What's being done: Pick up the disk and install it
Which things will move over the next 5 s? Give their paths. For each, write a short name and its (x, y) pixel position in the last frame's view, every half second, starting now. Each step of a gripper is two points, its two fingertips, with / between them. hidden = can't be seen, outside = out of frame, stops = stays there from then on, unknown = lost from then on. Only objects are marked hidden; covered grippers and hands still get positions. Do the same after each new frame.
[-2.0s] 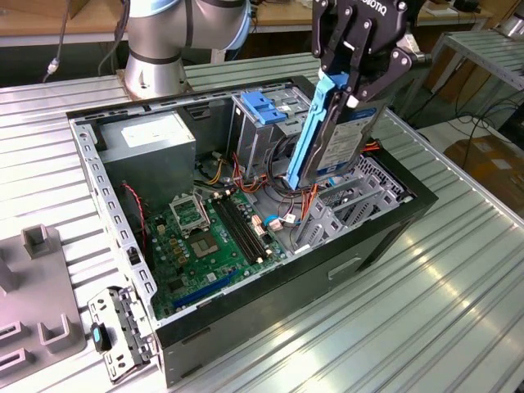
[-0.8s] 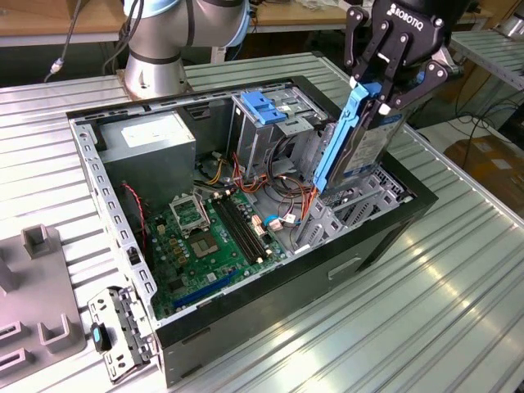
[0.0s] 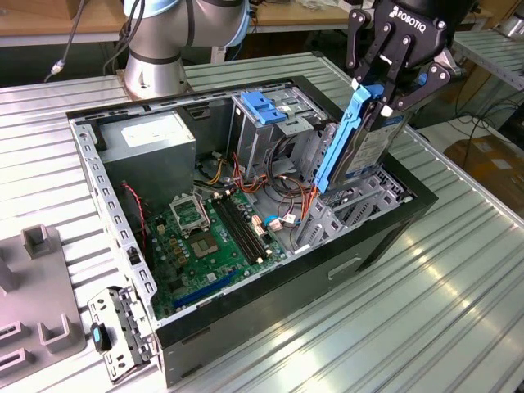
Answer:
hard disk in blue caddy: (363, 140) (363, 140) (364, 141) (365, 144) (365, 146) (365, 148) (365, 149) (365, 151) stops
gripper: (359, 112)/(374, 126) (359, 112)/(374, 126) (360, 113)/(375, 127) (362, 116)/(377, 130) (362, 118)/(377, 132) (362, 121)/(377, 135) (362, 123)/(377, 137) (363, 126)/(378, 140) stops

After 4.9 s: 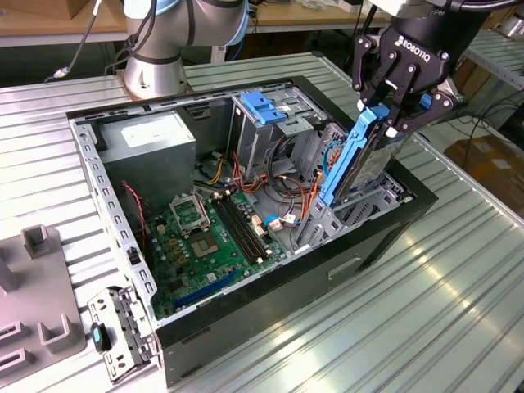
hard disk in blue caddy: (365, 155) (365, 155) (361, 164) (350, 185) (339, 205) (337, 210) stops
gripper: (364, 130)/(379, 144) (363, 131)/(378, 144) (363, 131)/(378, 145) (361, 129)/(380, 147) (361, 130)/(380, 147) (361, 139)/(374, 151) (366, 152)/(367, 152) (366, 157)/(366, 157) (366, 158)/(366, 158) (366, 159)/(366, 159) (365, 163)/(365, 163)

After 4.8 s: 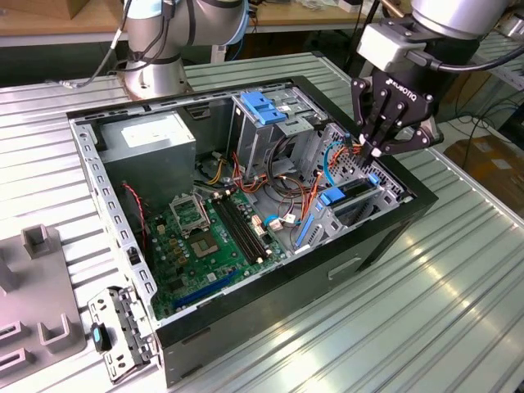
gripper: (365, 161)/(366, 161) (365, 165)/(365, 166) (366, 169)/(366, 169) (365, 174)/(366, 174) (363, 178)/(363, 179) (360, 183)/(360, 183) (358, 186)/(358, 186) (357, 186)/(357, 187) (357, 186)/(357, 186) (360, 181)/(360, 182) (361, 179)/(362, 179)

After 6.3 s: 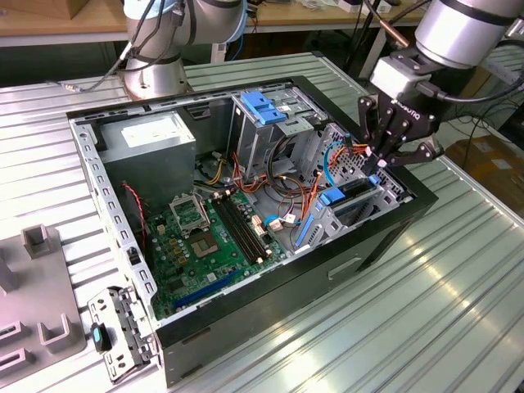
gripper: (371, 169)/(371, 170) (375, 164)/(375, 165) (380, 162)/(380, 162) (382, 160)/(383, 160) (384, 159)/(384, 159) stops

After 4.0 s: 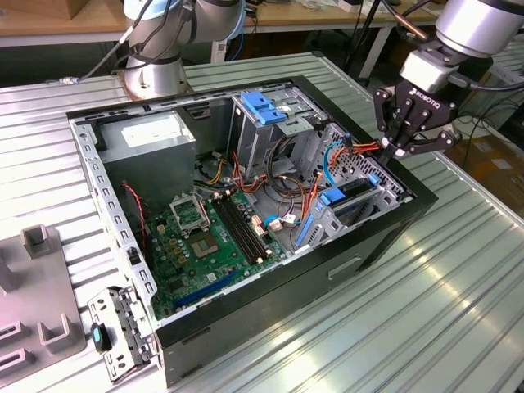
gripper: (386, 158)/(387, 158) (387, 158)/(387, 158) (387, 158)/(387, 158) (387, 158)/(387, 158) (387, 157)/(388, 157) (386, 155)/(387, 155) (384, 151)/(385, 151) (384, 149)/(384, 149) (382, 146)/(383, 146) (382, 143)/(382, 144) (380, 141)/(384, 143)

